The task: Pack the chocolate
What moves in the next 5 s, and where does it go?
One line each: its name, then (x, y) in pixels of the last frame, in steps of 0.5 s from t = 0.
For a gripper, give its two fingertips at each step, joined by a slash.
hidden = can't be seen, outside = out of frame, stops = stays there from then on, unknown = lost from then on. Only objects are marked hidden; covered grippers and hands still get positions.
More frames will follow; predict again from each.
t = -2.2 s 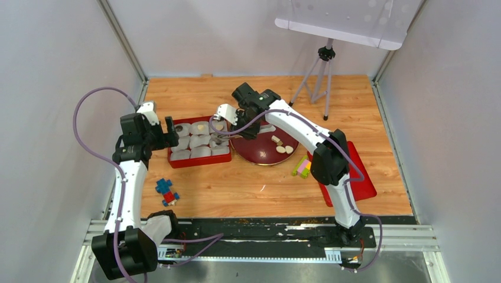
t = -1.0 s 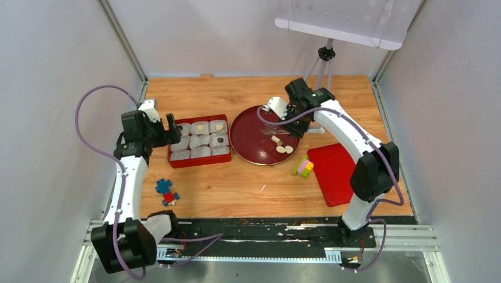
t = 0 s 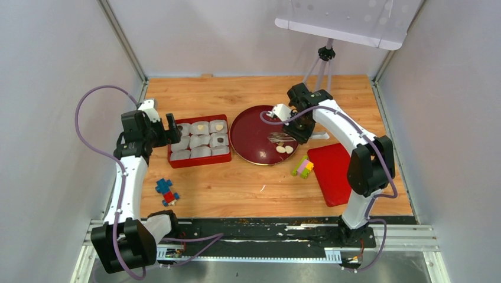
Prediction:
metal tongs with white handle: (298, 137) (274, 124) (235, 130) (224, 132) (223, 131) (222, 130) (223, 134) (224, 131) (233, 127) (273, 119) (281, 120)
white rectangular chocolate: (276, 139) (248, 128) (208, 137) (198, 138) (197, 136) (198, 135) (200, 139) stops
robot's left gripper: (159, 136)/(180, 133) (157, 137)/(179, 134) (150, 135)/(173, 132) (149, 136)/(172, 133) (150, 136)/(172, 132) (150, 136)/(173, 132) (151, 135)/(173, 132) (151, 135)/(173, 131) (153, 135)/(174, 131) (168, 138)/(186, 138) (191, 135)/(203, 138)
robot's right gripper: (301, 143)/(304, 137) (280, 128)/(283, 123) (237, 134)/(239, 129) (227, 141)/(228, 136) (225, 135)/(226, 130) (226, 137)/(228, 132) (228, 140)/(230, 135) (226, 137)/(228, 130) (236, 134)/(238, 127) (278, 125)/(280, 120) (283, 125)/(286, 121)

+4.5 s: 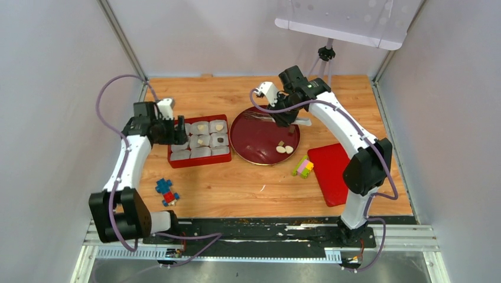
metal tongs with white handle: (276, 119) (282, 120) (251, 122) (228, 137) (226, 135) (225, 134) (226, 134) (226, 131) (230, 127) (263, 119) (307, 126)
robot's left gripper: (171, 139)/(188, 139) (191, 135)/(204, 138) (162, 124)/(180, 123) (152, 134)/(172, 131) (153, 135)/(173, 132) (154, 135)/(174, 133) (154, 136)/(175, 133) (154, 135)/(175, 133) (155, 135)/(177, 132) (158, 134)/(180, 131) (161, 134)/(182, 131)
robot's right gripper: (278, 126)/(281, 121) (284, 125)/(286, 121) (252, 128)/(254, 123) (233, 143)/(235, 137) (231, 142)/(233, 135) (229, 140)/(231, 134) (232, 140)/(234, 135) (234, 137)/(236, 132) (232, 134)/(234, 129) (260, 125)/(263, 119) (307, 134)/(313, 127)

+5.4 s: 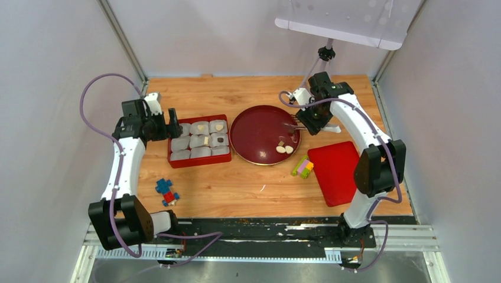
metal tongs with white handle: (312, 127) (310, 131) (312, 131) (314, 134) (308, 128) (260, 121) (222, 130) (207, 136) (203, 140) (225, 131) (266, 119)
brown rectangular chocolate: (291, 130) (291, 130) (291, 130) (292, 130) (287, 126) (233, 121) (194, 132) (181, 138) (178, 144) stops
robot's left gripper: (161, 134)/(182, 131) (161, 134)/(182, 131) (162, 134)/(182, 131) (162, 134)/(182, 131) (163, 136)/(183, 133) (160, 135)/(181, 132) (141, 130)/(165, 126) (135, 133)/(160, 129) (135, 136)/(160, 132) (136, 136)/(161, 132) (146, 127)/(169, 124)
robot's right gripper: (312, 134)/(319, 126) (311, 138)/(317, 132) (314, 137)/(320, 130) (316, 139)/(321, 133) (311, 140)/(314, 135) (263, 123)/(266, 116) (224, 138)/(225, 132) (213, 140)/(215, 134) (208, 145)/(210, 139) (211, 143)/(212, 137) (271, 124)/(274, 118)

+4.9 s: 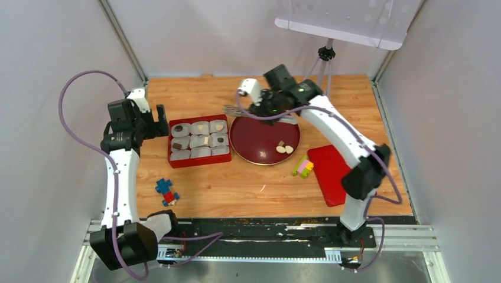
metal tongs with white handle: (261, 115) (300, 146) (302, 144) (305, 145) (309, 146) (290, 126) (255, 129) (245, 138) (246, 141) (246, 141) (257, 127)
white oval chocolate: (280, 149) (280, 149) (280, 149) (280, 148) (282, 144) (262, 125) (224, 131) (218, 144) (220, 149) stops
robot's left gripper: (145, 128)/(168, 126) (157, 119)/(179, 117) (158, 117)/(179, 115) (158, 118)/(180, 116) (159, 120)/(180, 119) (159, 121)/(180, 119) (153, 123)/(176, 121) (151, 128)/(173, 126) stops
robot's right gripper: (261, 123)/(263, 117) (301, 153)/(304, 147) (305, 150)/(307, 143) (307, 154)/(309, 147) (313, 151)/(315, 146) (295, 133)/(298, 127) (257, 135)/(259, 130) (250, 144)/(251, 138) (251, 147)/(252, 141) (251, 147)/(252, 141) (253, 132)/(255, 127)

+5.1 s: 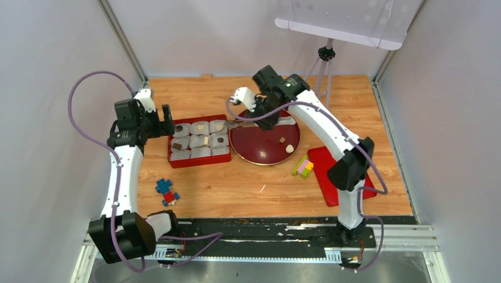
metal tongs with white handle: (260, 123) (301, 130) (302, 133) (305, 134) (274, 127) (239, 133) (227, 141) (227, 143) (234, 140) (281, 140) (307, 142)
tan square chocolate: (283, 140) (283, 140) (283, 140) (282, 137) (248, 131) (211, 139) (201, 148) (201, 152) stops
robot's right gripper: (264, 129)/(266, 123) (304, 138)/(308, 131) (305, 140)/(309, 133) (307, 142)/(310, 136) (284, 127)/(287, 121) (237, 142)/(238, 136) (232, 146)/(233, 140) (232, 149)/(233, 142) (234, 147)/(235, 140) (285, 139)/(288, 132) (310, 148)/(313, 140)

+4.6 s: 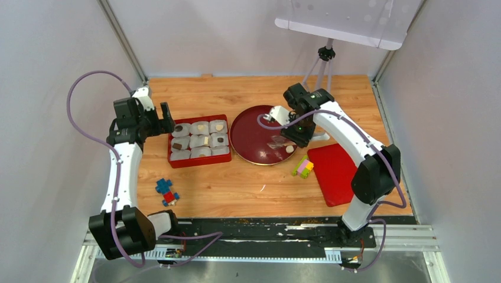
metal tongs with white handle: (298, 140) (308, 143) (311, 146) (313, 144) (315, 141) (295, 131) (241, 121) (216, 139) (209, 145) stops
white round chocolate: (289, 149) (289, 149) (288, 148) (290, 145) (291, 143) (270, 134) (210, 124) (188, 146) (181, 151) stops
robot's left gripper: (152, 126)/(174, 123) (152, 126)/(174, 122) (152, 126)/(174, 122) (152, 126)/(174, 122) (152, 125)/(174, 121) (151, 125)/(173, 121) (133, 119)/(158, 117) (128, 128)/(154, 126) (132, 131)/(157, 129) stops
robot's right gripper: (301, 147)/(304, 139) (311, 148)/(315, 140) (314, 153)/(316, 147) (317, 150)/(320, 144) (320, 148)/(322, 142) (302, 132)/(304, 126) (244, 127)/(245, 122) (223, 145)/(223, 139) (215, 151)/(216, 145) stops

